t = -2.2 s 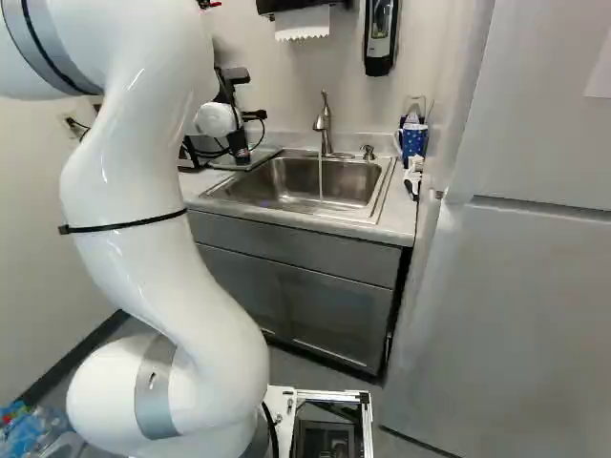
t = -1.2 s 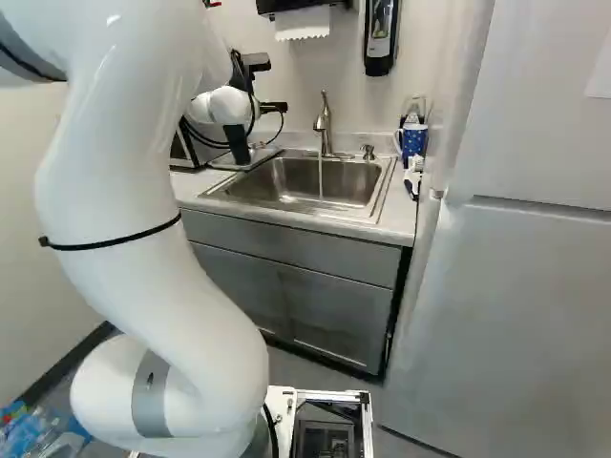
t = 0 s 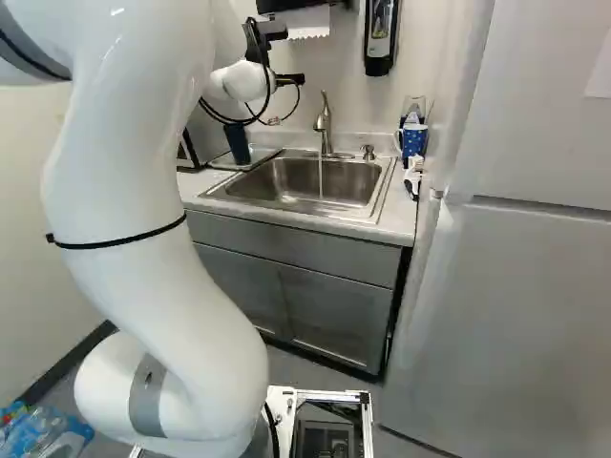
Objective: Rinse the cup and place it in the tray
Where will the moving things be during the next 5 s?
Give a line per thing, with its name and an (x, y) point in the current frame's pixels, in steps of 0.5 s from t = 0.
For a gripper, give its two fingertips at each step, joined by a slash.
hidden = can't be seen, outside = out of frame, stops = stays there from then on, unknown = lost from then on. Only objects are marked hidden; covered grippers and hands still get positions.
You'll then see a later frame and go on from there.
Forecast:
black two-finger gripper: (261, 83)/(297, 81) (273, 74)/(309, 72) (284, 75)/(319, 73) (287, 79)/(321, 77) (289, 83)/(321, 81) (290, 87)/(322, 86) (290, 90)/(321, 89) (289, 93)/(321, 92) (287, 95)/(320, 94) stops

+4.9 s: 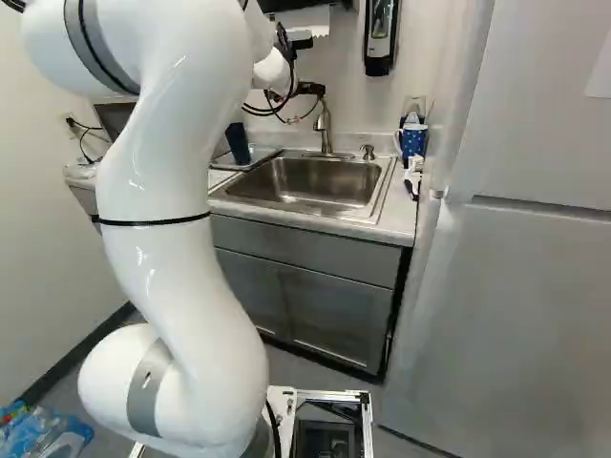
black two-finger gripper: (284, 96)/(319, 95) (284, 96)/(319, 95) (287, 98)/(325, 98) (290, 101)/(331, 100) (291, 108)/(337, 107) (290, 127)/(337, 126) (288, 146)/(336, 146) (287, 161)/(332, 161) (285, 167)/(331, 166) stops

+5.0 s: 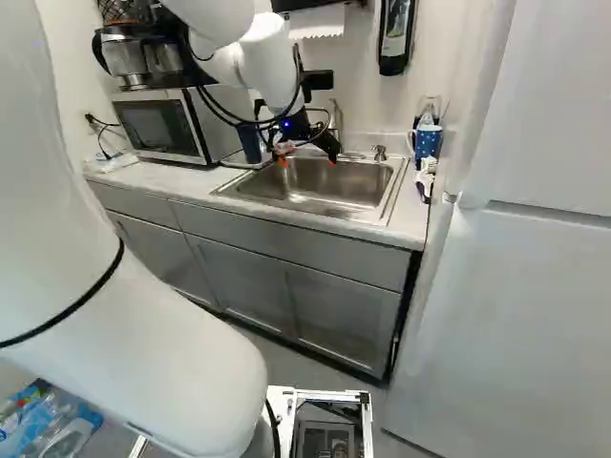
metal faucet handle: (335, 104) (338, 104) (343, 103) (342, 102) (329, 101) (319, 101) (310, 101) (305, 101) (308, 100) stops

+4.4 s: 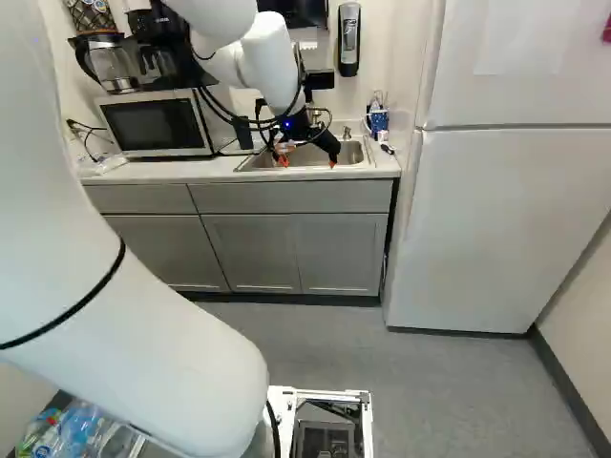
black two-finger gripper: (285, 167)/(331, 168) (285, 168)/(331, 169) (285, 170)/(331, 171) (284, 172)/(329, 173) (279, 179)/(325, 181) (275, 186)/(321, 188) (268, 195)/(314, 196) (260, 205)/(307, 205) (255, 215)/(303, 213) (253, 222)/(301, 217) (252, 224)/(300, 219)

